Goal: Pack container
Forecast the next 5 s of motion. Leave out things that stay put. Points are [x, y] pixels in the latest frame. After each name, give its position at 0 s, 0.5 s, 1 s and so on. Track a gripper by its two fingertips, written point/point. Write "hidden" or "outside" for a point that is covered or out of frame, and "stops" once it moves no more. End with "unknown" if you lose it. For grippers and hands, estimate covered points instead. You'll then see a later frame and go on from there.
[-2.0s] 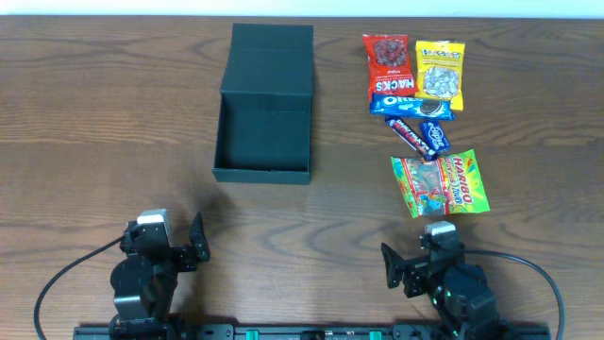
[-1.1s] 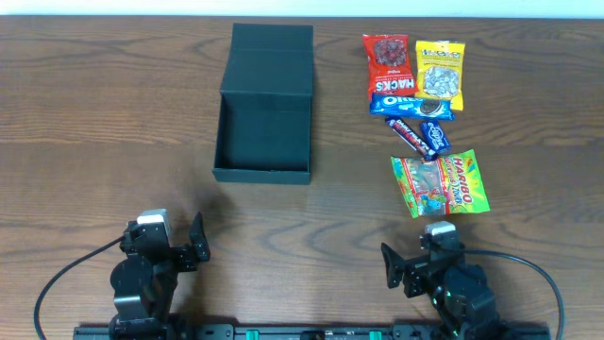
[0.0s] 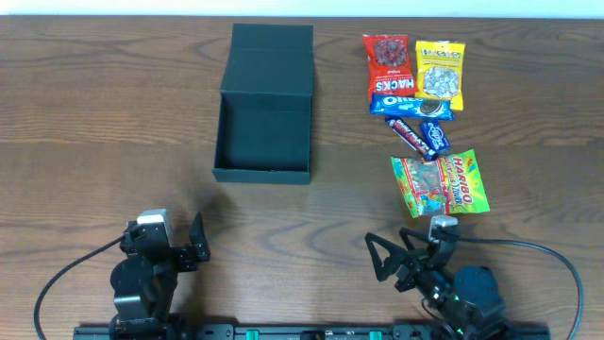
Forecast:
dark green box with hinged lid: [265, 104] [265, 104] [265, 104] [265, 104] [265, 104] [265, 104] [265, 104] [265, 104] [273, 104] [284, 102] [292, 101]
green Haribo bag: [440, 184] [440, 184] [440, 184] [440, 184] [443, 186] [447, 188] [452, 191] [463, 174] [469, 166] [470, 165] [468, 160]
left gripper: [199, 212]/[199, 212] [199, 212]/[199, 212] [199, 212]/[199, 212] [211, 192]/[211, 192] [217, 172]/[217, 173] [221, 152]/[221, 155] [224, 133]/[224, 137] [219, 135]/[219, 139] [226, 132]/[226, 136] [239, 123]/[239, 127] [247, 118]/[247, 122]
right gripper: [367, 234]/[401, 229] [352, 221]/[383, 204] [326, 184]/[365, 172] [392, 193]/[405, 170] [422, 196]/[425, 169] [427, 196]/[432, 170] [433, 196]/[438, 170] [447, 184]/[450, 173] [453, 180]/[455, 173] stops

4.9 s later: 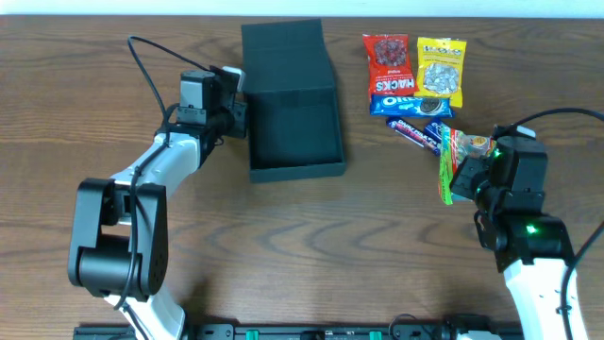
dark green box with hinged lid: [292, 101] [294, 101] [293, 102] [293, 102] [293, 102] [293, 102] [293, 102] [295, 102] [295, 105] [303, 105] [305, 105]
green Haribo bag: [470, 165] [462, 141] [377, 107] [336, 121] [295, 135] [286, 139] [285, 139] [287, 137] [285, 138] [293, 138] [294, 138]
left gripper: [246, 119]/[246, 123] [248, 113]/[248, 117] [191, 113]/[191, 117] [185, 123]/[185, 127] [180, 132]/[180, 136] [184, 130]/[184, 134] [213, 120]/[213, 124] [252, 115]/[252, 119] [249, 119]/[249, 123] stops
right gripper: [454, 179]/[456, 173] [450, 161]/[451, 154] [381, 115]/[380, 109] [338, 128]/[337, 122] [294, 141]/[295, 136] [339, 146]/[334, 126] [382, 141]/[381, 129] [351, 152]/[351, 148] [344, 162]/[344, 159] [355, 155]/[355, 152] [375, 128]/[372, 116]

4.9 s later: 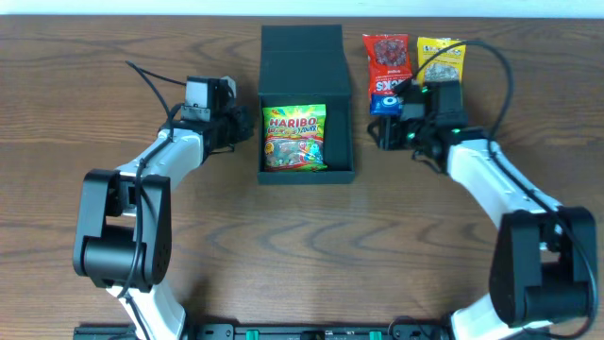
blue Oreo pack: [412, 107] [412, 107] [412, 107] [412, 107] [412, 107] [411, 105] [414, 90] [367, 93] [332, 107] [335, 123] [335, 132]
left gripper: [253, 122]/[253, 126] [248, 124]/[248, 127] [246, 120]/[246, 124] [244, 120]/[244, 124] [243, 123]/[243, 127] [243, 124]/[243, 127] [243, 124]/[243, 127] [235, 120]/[235, 124] [229, 118]/[229, 122] stops
right gripper: [371, 135]/[369, 127] [389, 98]/[383, 75] [409, 106]/[394, 69] [419, 114]/[399, 69] [421, 121]/[402, 76] [418, 114]/[406, 86] [421, 98]/[413, 77] [367, 97]/[373, 86] [326, 106]/[342, 101] [327, 119]/[345, 114] [346, 84]/[353, 63]

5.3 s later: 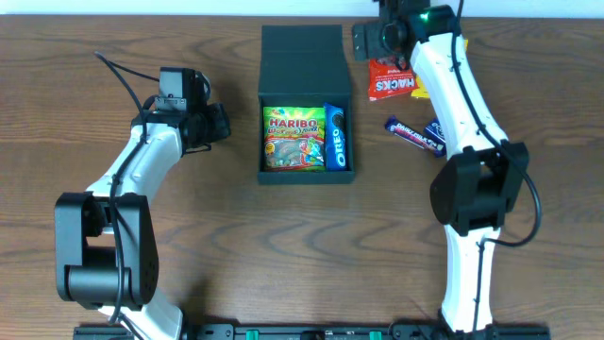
red Hacks bag: [390, 67] [387, 64] [379, 54] [326, 102] [296, 138] [292, 142] stops
yellow Hacks bag: [440, 69] [440, 69] [440, 69] [440, 69] [440, 69] [440, 69] [440, 69] [440, 66] [400, 69] [350, 78] [324, 101]
left gripper: [229, 120]/[229, 124] [231, 120]/[231, 124] [236, 119]/[236, 123] [242, 115]/[242, 119] [243, 116]/[243, 120] [243, 121]/[243, 125] stops
right gripper: [360, 59]/[358, 28] [363, 76]/[361, 51] [362, 61]/[361, 49] [308, 99]/[308, 91] [278, 133]/[280, 125] [294, 108]/[292, 86] [386, 76]/[390, 46] [419, 72]/[423, 51] [391, 73]/[394, 60] [353, 74]/[354, 65] [324, 88]/[324, 72]

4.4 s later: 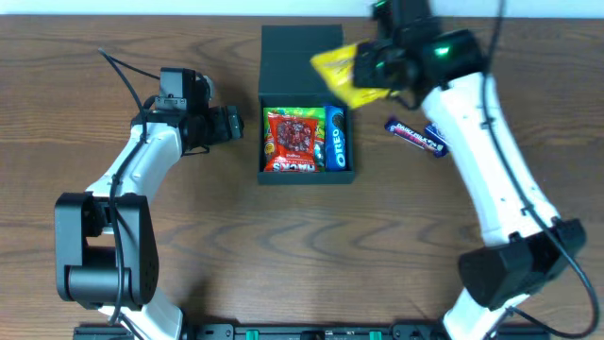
yellow Hacks bag: [353, 75] [328, 97] [302, 120] [287, 134] stops
Dairy Milk chocolate bar: [416, 136] hidden hidden hidden hidden hidden [412, 140] [392, 129] [355, 119] [321, 143] [321, 143]
right gripper: [357, 72]/[358, 64] [328, 86]/[328, 71] [299, 101]/[298, 79] [297, 114]/[294, 88] [332, 125]/[329, 100] [368, 137]/[363, 112] [391, 140]/[389, 122] [380, 118]/[387, 113] [364, 92]/[371, 81] [371, 89]/[372, 59] [416, 129]/[411, 101]

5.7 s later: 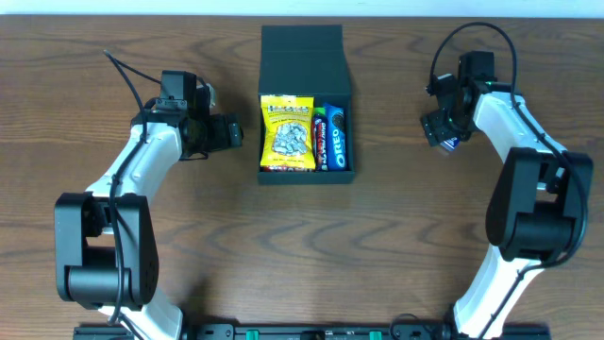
dark green box with hinged lid: [305, 105] [305, 105] [305, 105] [305, 105] [305, 105] [305, 105] [305, 105] [305, 105] [304, 101] [304, 93] [304, 90]
blue Eclipse gum pack: [442, 135] [441, 135] [434, 135] [397, 113] [345, 114] [336, 148] stops
left gripper: [243, 130]/[243, 134] [243, 130]/[243, 134] [243, 130]/[243, 134] [243, 130]/[243, 134] [243, 127]/[243, 131] [236, 110]/[236, 114] [232, 86]/[232, 90] [241, 67]/[241, 71] [255, 67]/[255, 71] [255, 55]/[255, 59] [252, 34]/[252, 38]
right gripper: [432, 144]/[427, 117] [432, 141]/[436, 122] [424, 134]/[441, 128] [389, 110]/[404, 103] [338, 93]/[345, 71] [355, 91]/[357, 66] [367, 83]/[368, 70] [356, 87]/[356, 83] [350, 83]/[350, 79] [349, 65]/[349, 57] [354, 43]/[354, 31]

